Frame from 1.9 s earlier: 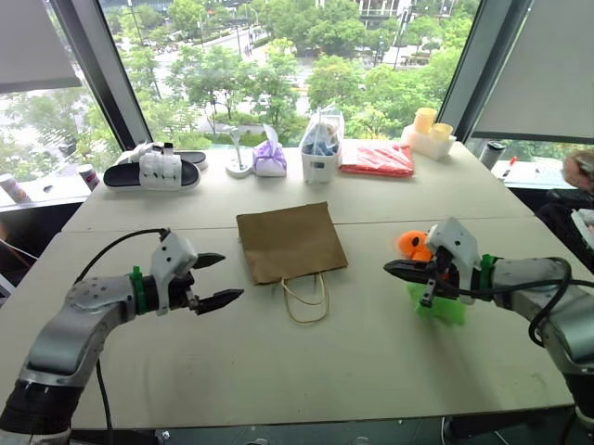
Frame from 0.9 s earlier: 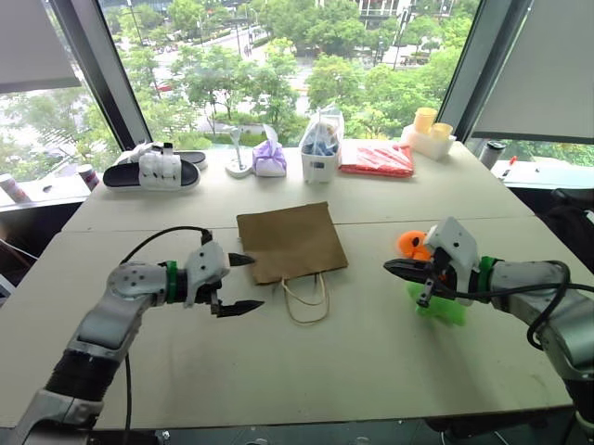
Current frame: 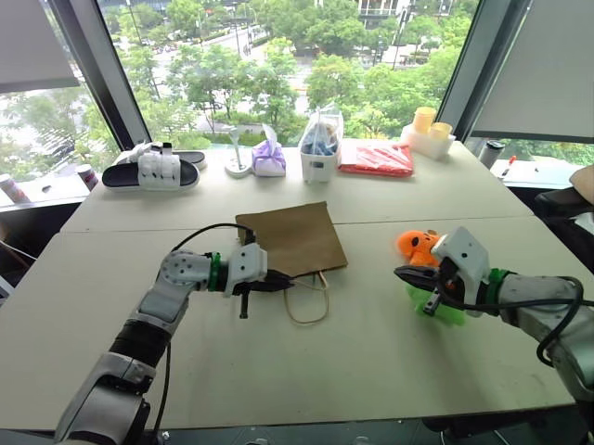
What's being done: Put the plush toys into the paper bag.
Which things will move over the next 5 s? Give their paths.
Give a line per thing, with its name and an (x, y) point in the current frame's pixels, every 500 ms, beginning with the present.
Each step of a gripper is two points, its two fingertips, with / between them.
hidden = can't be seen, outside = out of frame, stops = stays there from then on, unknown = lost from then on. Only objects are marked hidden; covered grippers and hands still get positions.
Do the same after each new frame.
brown paper bag: (291, 244) (294, 244) (296, 243) (290, 242) (281, 235) (276, 216) (285, 234) (290, 240) (294, 242) (292, 239) (280, 238)
green plush toy: (436, 299) (436, 299) (436, 299) (431, 294) (423, 290) (420, 289) (425, 291) (427, 292) (430, 290) (358, 257) (303, 241)
orange pumpkin plush toy: (422, 248) (422, 248) (422, 248) (417, 245) (409, 243) (406, 243) (411, 244) (414, 244) stops
left gripper: (294, 278)/(294, 284) (301, 254)/(301, 257) (300, 246)/(300, 248) (297, 226)/(297, 228) (284, 180)/(285, 184) (265, 124)/(265, 128) (293, 182)/(293, 184) (298, 193)/(299, 196) stops
right gripper: (394, 272)/(395, 269) (403, 290)/(432, 262) (342, 282)/(350, 273) (310, 266)/(316, 259) (285, 252)/(291, 247) (289, 250)/(293, 246) (343, 243)/(346, 240) (381, 286)/(405, 266) (410, 293)/(433, 277) (349, 259)/(365, 248) (294, 244)/(308, 233)

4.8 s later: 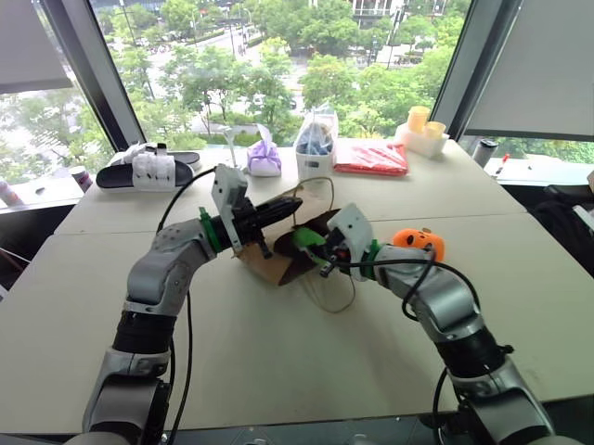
brown paper bag: (288, 237) (268, 240) (266, 246) (276, 254) (275, 254) (274, 256) (267, 255) (258, 256) (248, 256) (245, 256) (250, 254)
green plush toy: (315, 245) (285, 235) (280, 239) (291, 251) (287, 253) (286, 255) (278, 255) (271, 256) (263, 258) (258, 259) (257, 259)
orange pumpkin plush toy: (418, 246) (415, 244) (415, 245) (418, 246) (415, 244) (407, 237) (356, 215) (324, 226) (292, 238) (272, 244) (270, 243)
left gripper: (303, 199)/(303, 202) (300, 191)/(301, 194) (295, 189)/(296, 192) (290, 193)/(291, 196) (287, 199)/(288, 202) (285, 200)/(286, 203) (269, 202)/(270, 205) (262, 196)/(263, 199) (256, 190)/(257, 193) (250, 186)/(251, 189) (248, 186)/(249, 189)
right gripper: (307, 248)/(321, 235) (275, 239)/(288, 228) (278, 242)/(295, 222) (304, 252)/(329, 216) (383, 245)/(413, 224) (387, 241)/(409, 225) (346, 217)/(358, 207) (309, 228)/(321, 213) (272, 240)/(283, 219) (273, 258)/(287, 232) (318, 282)/(339, 253)

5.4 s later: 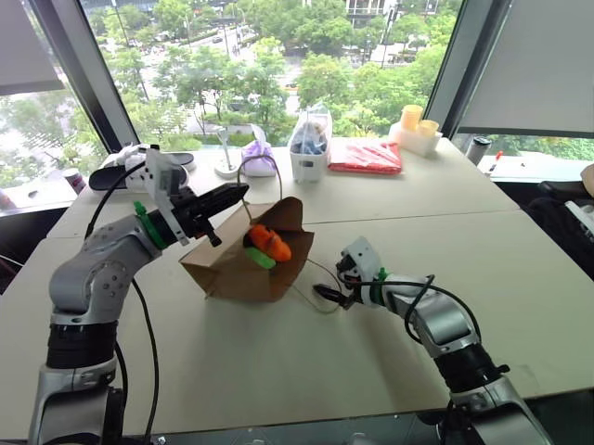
brown paper bag: (250, 254) (266, 246) (294, 235) (296, 242) (294, 241) (297, 241) (298, 242) (299, 241) (308, 239) (336, 230) (338, 243)
green plush toy: (256, 259) (269, 254) (292, 248) hidden hidden hidden hidden hidden hidden hidden hidden
orange pumpkin plush toy: (269, 243) (281, 236) (303, 225) (303, 234) (301, 233) hidden hidden hidden hidden hidden hidden
left gripper: (248, 185)/(249, 188) (251, 178)/(252, 180) (257, 168)/(258, 171) (258, 203)/(259, 207) (228, 207)/(248, 218) (239, 231)/(258, 245) (259, 241)/(279, 258) (273, 245)/(290, 260) (285, 241)/(288, 244) (295, 223)/(297, 228) (287, 232)/(291, 252)
right gripper: (313, 286)/(336, 265) (327, 246)/(334, 240) (346, 191)/(348, 188) (339, 204)/(341, 201) (340, 173)/(368, 155) (339, 195)/(359, 183) (313, 233)/(321, 227) (302, 245)/(305, 243) (327, 248)/(330, 246) (414, 259)/(416, 256) (418, 258)/(420, 255)

